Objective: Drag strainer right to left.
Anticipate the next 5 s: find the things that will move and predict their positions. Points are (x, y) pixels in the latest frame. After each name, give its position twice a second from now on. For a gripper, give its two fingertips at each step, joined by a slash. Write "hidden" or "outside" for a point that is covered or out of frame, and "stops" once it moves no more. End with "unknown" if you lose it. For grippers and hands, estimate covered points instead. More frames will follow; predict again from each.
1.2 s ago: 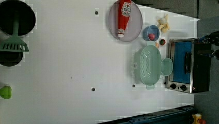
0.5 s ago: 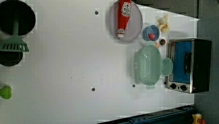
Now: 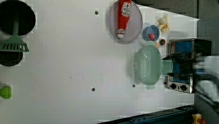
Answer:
green oval strainer: (149, 65) (149, 65) (148, 65) (146, 65) (138, 67) (129, 67) (117, 70) (104, 67) (98, 66) (88, 66) (83, 65)
black robot gripper: (162, 59)/(167, 74) (149, 56)/(151, 71) (140, 56)/(140, 70) (136, 58)/(138, 72) (124, 61)/(128, 76) (117, 59)/(119, 75) (104, 61)/(106, 77) (90, 57)/(92, 74) (83, 56)/(84, 74) (73, 56)/(74, 74) (73, 60)/(76, 78)

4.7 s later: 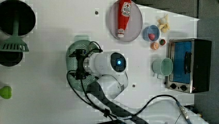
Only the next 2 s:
black robot gripper: (69, 56)/(69, 74) (78, 61)/(82, 80) (125, 42)/(133, 61) outside outside

